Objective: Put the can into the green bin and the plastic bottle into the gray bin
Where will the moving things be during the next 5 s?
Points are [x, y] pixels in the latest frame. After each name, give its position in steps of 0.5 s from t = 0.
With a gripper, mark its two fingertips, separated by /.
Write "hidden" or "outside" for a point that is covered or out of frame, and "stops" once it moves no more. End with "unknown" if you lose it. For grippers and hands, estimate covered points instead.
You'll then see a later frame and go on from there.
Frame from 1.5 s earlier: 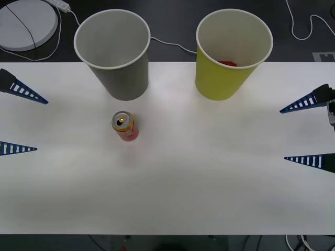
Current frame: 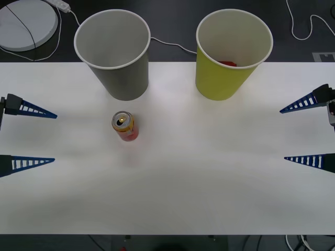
robot's left gripper: [53, 159]/[56, 119] [61, 161]/[59, 124] [71, 160]/[65, 126] [82, 159]/[74, 127] [96, 156]/[86, 127] [109, 152]/[97, 125] [123, 147]/[110, 121] [135, 142]/[122, 116] [144, 137]/[131, 112] [141, 130]/[135, 119] [135, 126]/[132, 120]

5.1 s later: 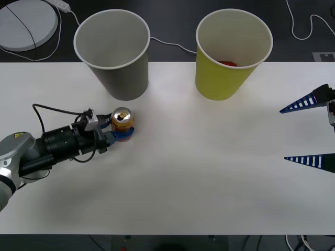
orange and red soda can: [122, 124] [100, 125] [77, 125] [68, 112] [61, 97] [82, 75] [120, 44] [166, 16] [210, 3] [238, 7] [232, 37]
robot's left gripper: [134, 126]/[130, 120] [115, 128]/[113, 121] [91, 129]/[88, 122] [77, 122]/[74, 114] [76, 104]/[73, 96] [98, 86]/[95, 77] [133, 54]/[130, 46] [179, 25]/[174, 18] [221, 8]/[215, 1] [254, 1]/outside [261, 2]/outside

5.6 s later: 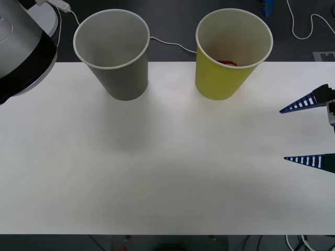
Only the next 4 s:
robot's left gripper: [266, 12]/outside [220, 21]/outside [156, 37]/[140, 6] [113, 67]/[101, 33] [82, 100]/[78, 60] [66, 127]/[68, 87] [57, 148]/[63, 107] [58, 158]/[66, 116] [58, 160]/[66, 119]

